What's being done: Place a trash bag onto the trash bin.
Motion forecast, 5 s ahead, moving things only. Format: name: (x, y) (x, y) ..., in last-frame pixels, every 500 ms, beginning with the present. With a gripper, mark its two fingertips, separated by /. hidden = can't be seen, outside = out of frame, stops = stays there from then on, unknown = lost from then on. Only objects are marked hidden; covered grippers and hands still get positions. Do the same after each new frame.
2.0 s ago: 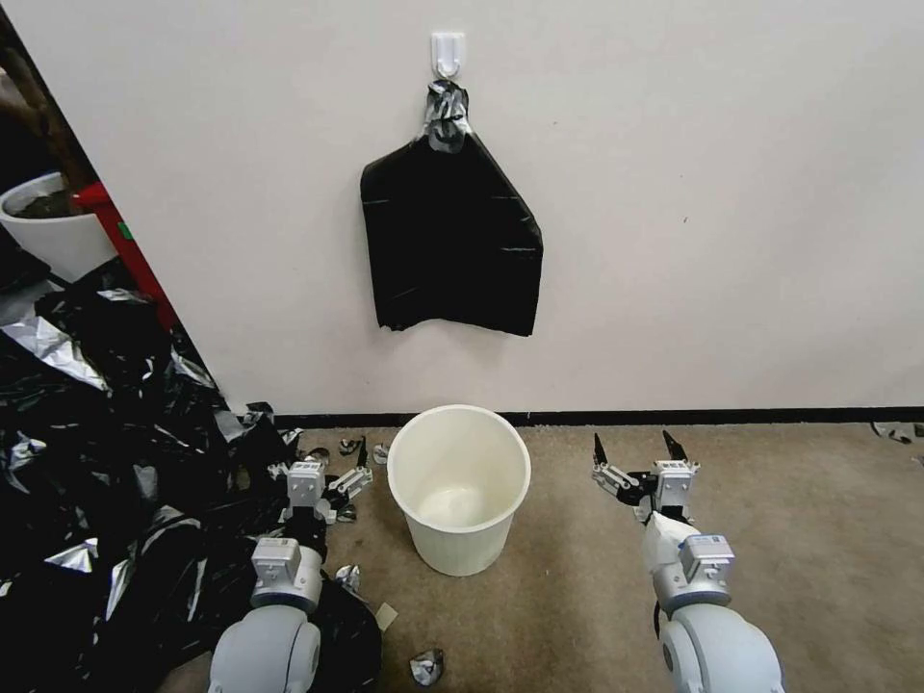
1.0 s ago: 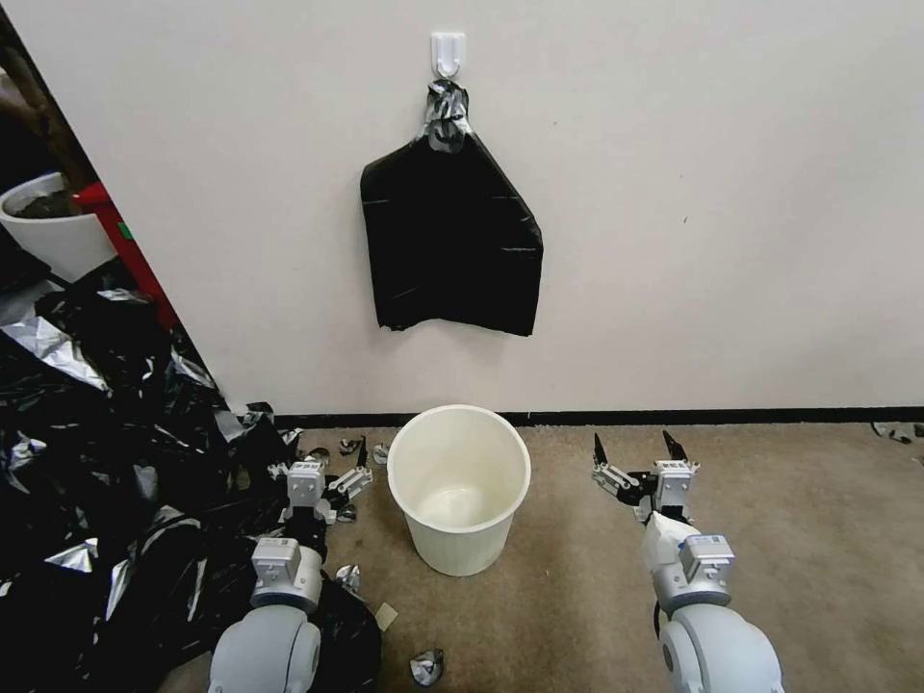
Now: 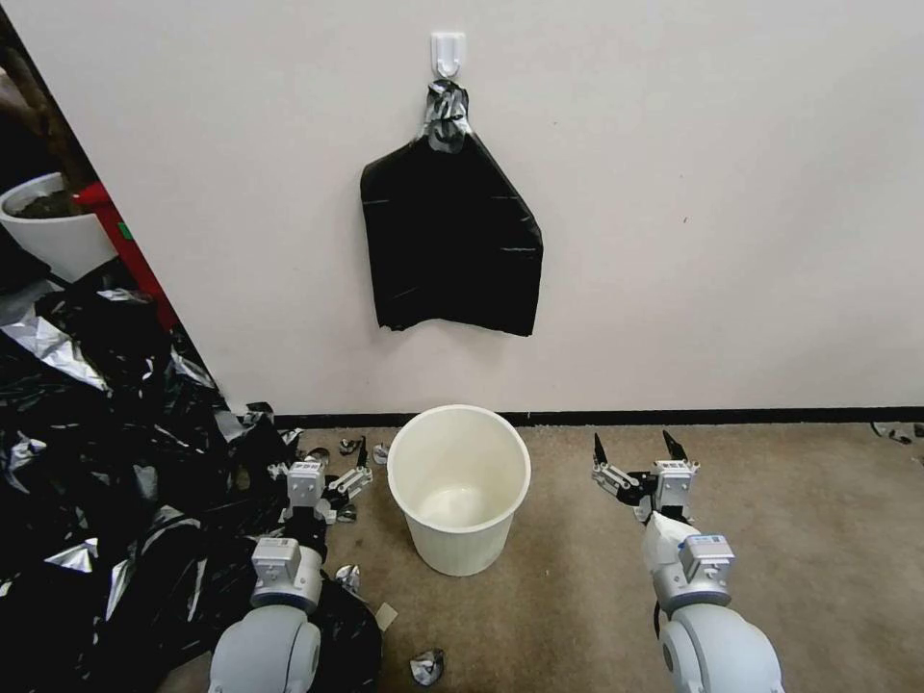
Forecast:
robot's left gripper: (300, 439)/(365, 441) (300, 439)/(365, 441) (300, 439)/(365, 441) (300, 439)/(365, 441) (300, 439)/(365, 441) (298, 437)/(363, 438) (250, 358)/(327, 363) (222, 387)/(302, 381) (209, 400)/(292, 393) (190, 388)/(277, 379) (191, 389)/(277, 381)
robot's right gripper: (663, 434)/(596, 436) (663, 434)/(596, 436) (663, 434)/(596, 436) (663, 434)/(596, 436) (663, 434)/(596, 436) (670, 432)/(602, 433) (732, 380)/(650, 375) (600, 318)/(541, 318) (476, 177)/(437, 160) (461, 164)/(417, 144) (468, 143)/(424, 122)

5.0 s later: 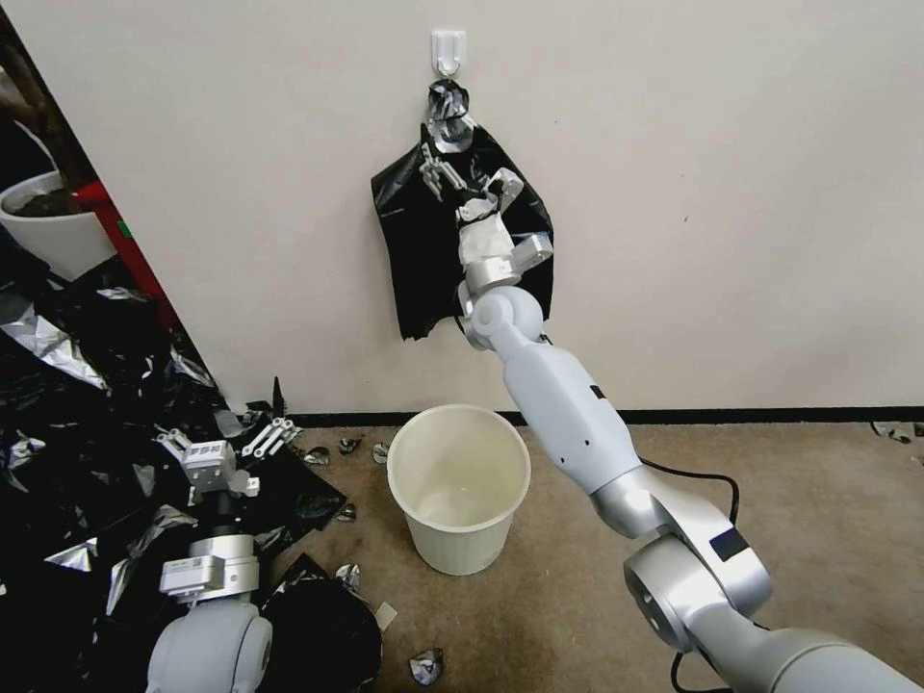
black trash bag: (462, 231) (459, 230) (453, 228) (449, 227) (439, 211) (458, 230) (449, 241) (453, 239) (456, 235) stops
robot's left gripper: (191, 389)/(277, 381) (192, 393)/(278, 385) (192, 396)/(279, 388) (192, 402)/(277, 393) (188, 401)/(273, 392) (173, 394)/(258, 384) (176, 383)/(260, 374) (191, 289)/(278, 291) (288, 219)/(362, 260) (209, 206)/(288, 242) (169, 195)/(257, 227)
robot's right gripper: (468, 143)/(424, 122) (466, 131)/(430, 109) (453, 117)/(438, 108) (432, 120)/(432, 120) (409, 179)/(409, 179) (396, 280)/(396, 280) (390, 344)/(390, 345) (418, 291)/(409, 301) (527, 296)/(475, 324) (484, 240)/(415, 280) (478, 254)/(421, 290)

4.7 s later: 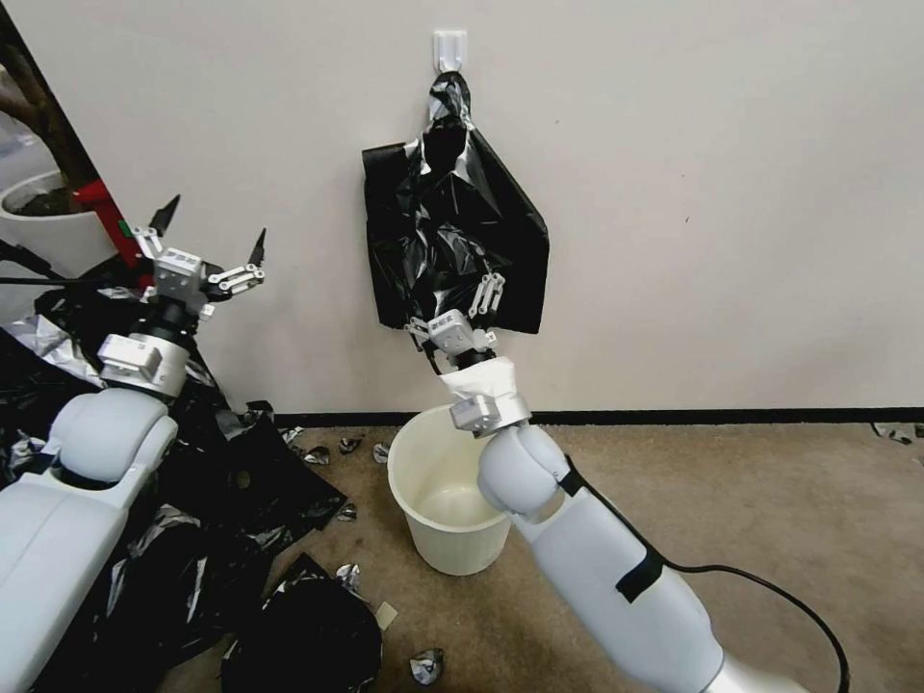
black trash bag: (459, 235) (460, 233) (460, 231) (457, 232) (455, 233) (454, 235) (450, 239) (439, 262) (449, 333) (452, 399) (453, 431)
robot's left gripper: (179, 199)/(264, 231) (172, 195)/(260, 225) (190, 192)/(276, 221) (305, 195)/(374, 235) (387, 215)/(437, 268) (392, 232)/(420, 263) (392, 248)/(393, 248) (341, 291)/(342, 291) (375, 288)/(375, 288) (382, 340)/(382, 340) (401, 394)/(401, 394)
robot's right gripper: (468, 245)/(405, 282) (480, 252)/(427, 285) (493, 239)/(469, 252) (470, 242)/(470, 242) (466, 235)/(466, 235) (462, 231)/(461, 231) (470, 263)/(469, 263) (516, 323)/(515, 323) (518, 327)/(517, 327) (515, 373)/(514, 373) (515, 396)/(515, 396)

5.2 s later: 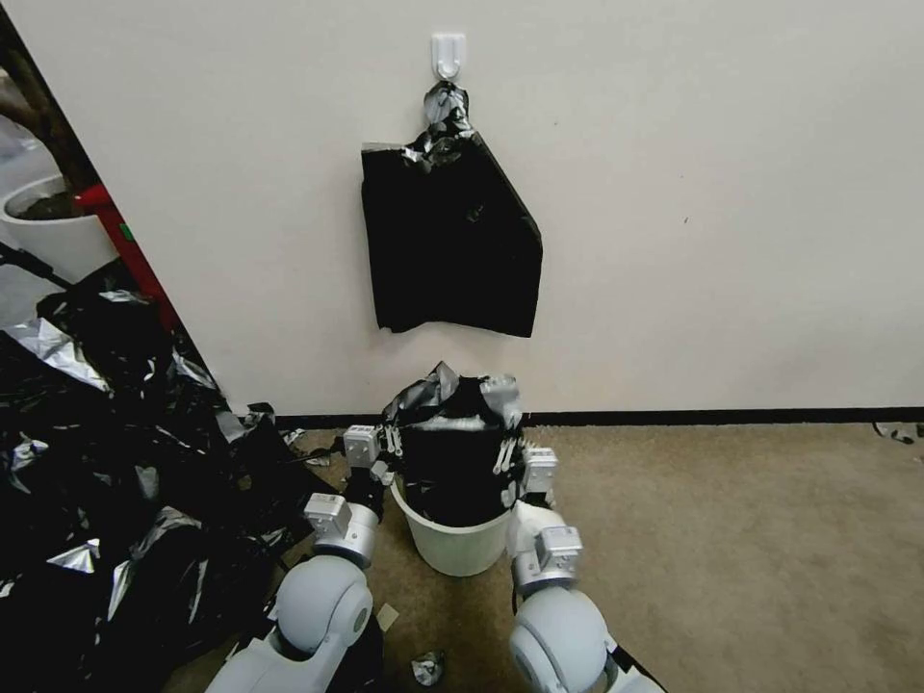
black trash bag: (453, 440) (450, 445) (459, 459) (453, 474) (446, 488) (446, 498) stops
robot's left gripper: (397, 402)/(397, 402) (384, 416)/(384, 416) (396, 461)/(396, 461) (367, 480)/(367, 480) (356, 520)/(356, 520) (365, 507)/(365, 507) (368, 508)/(368, 508) (342, 524)/(372, 525) (300, 448)/(368, 453) (230, 408)/(306, 398) (218, 418)/(293, 403)
robot's right gripper: (506, 417)/(506, 417) (493, 424)/(492, 424) (510, 436)/(509, 436) (520, 501)/(520, 501) (537, 528)/(537, 528) (539, 527)/(538, 527) (531, 529)/(531, 529) (549, 546)/(517, 553) (562, 429)/(501, 439) (518, 401)/(476, 420) (503, 411)/(477, 428)

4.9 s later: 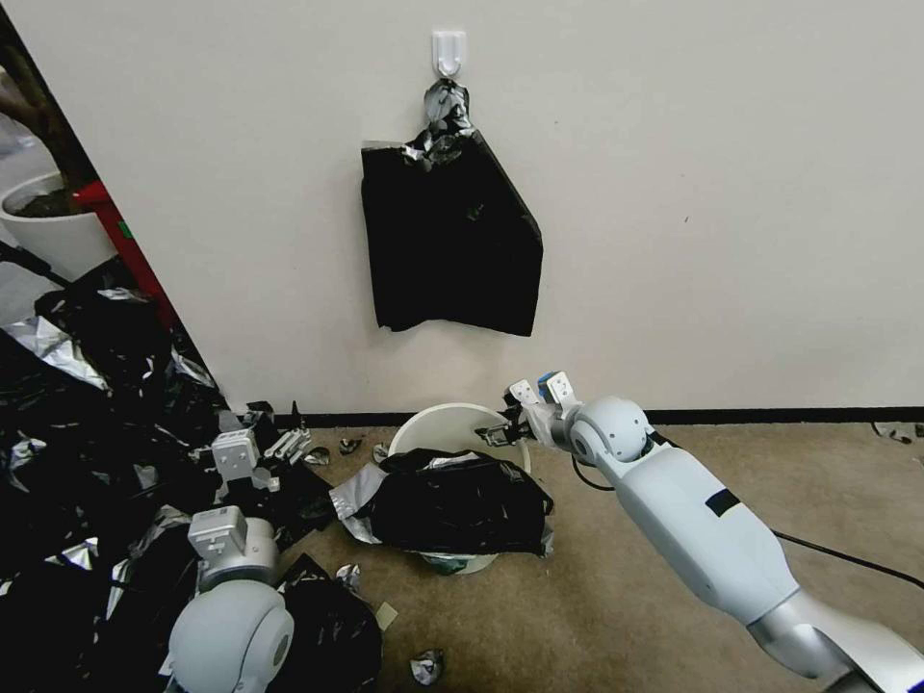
black trash bag: (446, 505) (443, 498) (445, 456) (445, 471) (446, 483) (452, 481) (458, 479) (461, 477) (463, 477) (465, 476) (472, 465)
white trash bin: (459, 487) (461, 481) (478, 462) (483, 476) (488, 488) (490, 488) (492, 488) (492, 488) (491, 488) (490, 488) (488, 481)
robot's left gripper: (220, 419)/(295, 405) (212, 416)/(287, 400) (211, 416)/(284, 398) (216, 420)/(289, 402) (214, 417)/(286, 398) (216, 409)/(286, 391) (282, 409)/(341, 396) (352, 436)/(404, 426) (410, 466)/(462, 459) (420, 481)/(455, 476) (427, 478)/(432, 477)
robot's right gripper: (507, 411)/(476, 431) (501, 418)/(491, 423) (540, 451)/(536, 449) (550, 472)/(540, 465) (495, 429)/(451, 428) (498, 445)/(440, 450) (513, 446)/(474, 452) (509, 448)/(500, 449) (511, 439)/(510, 439) (516, 435)/(516, 435) (534, 422)/(533, 422)

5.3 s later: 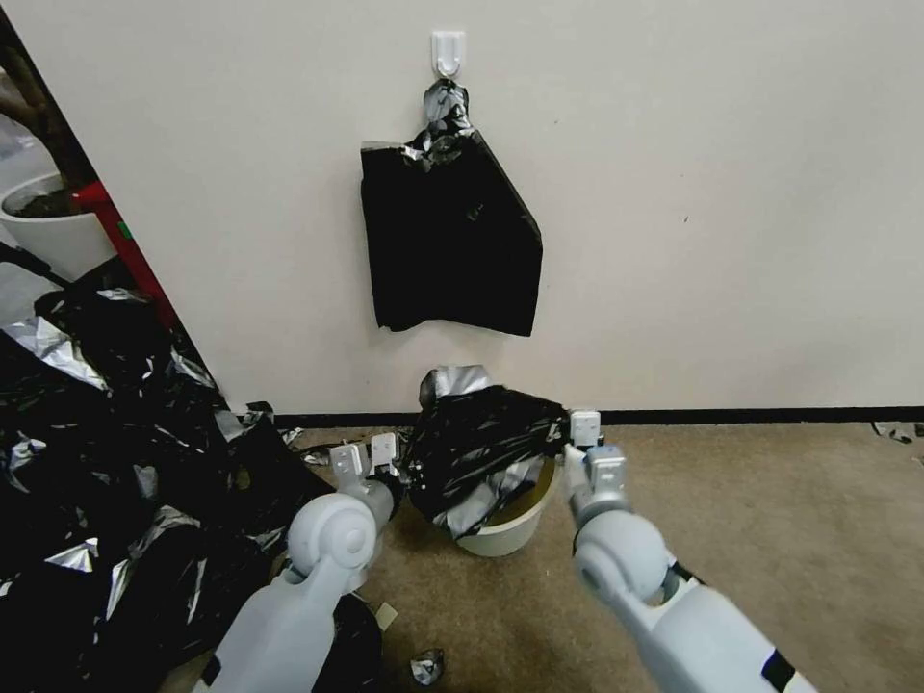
black trash bag: (479, 449) (471, 433) (459, 411) (448, 391) (447, 390) (447, 398) (453, 405) (457, 410) (455, 409) (460, 413) (471, 420)
white trash bin: (487, 471) (473, 441) (458, 413) (445, 392) (445, 390) (446, 399) (451, 402) (454, 404) (450, 403) (456, 409) (469, 419)
robot's left gripper: (422, 461)/(424, 460) (403, 403)/(405, 403) (398, 387)/(401, 385) (380, 386)/(382, 385) (384, 391)/(386, 390) (383, 397)/(385, 396) (386, 396)/(387, 396) (392, 400)/(394, 400) (380, 389)/(382, 389) (393, 405)/(395, 404) (402, 406)/(404, 406)
robot's right gripper: (559, 405)/(559, 405) (565, 462)/(565, 462) (494, 477)/(494, 477) (526, 451)/(501, 465) (526, 421)/(469, 458) (489, 429)/(463, 449) (448, 473)/(447, 473) (490, 479)/(490, 479) (490, 526)/(481, 549) (458, 399)/(442, 411) (450, 417)/(450, 417)

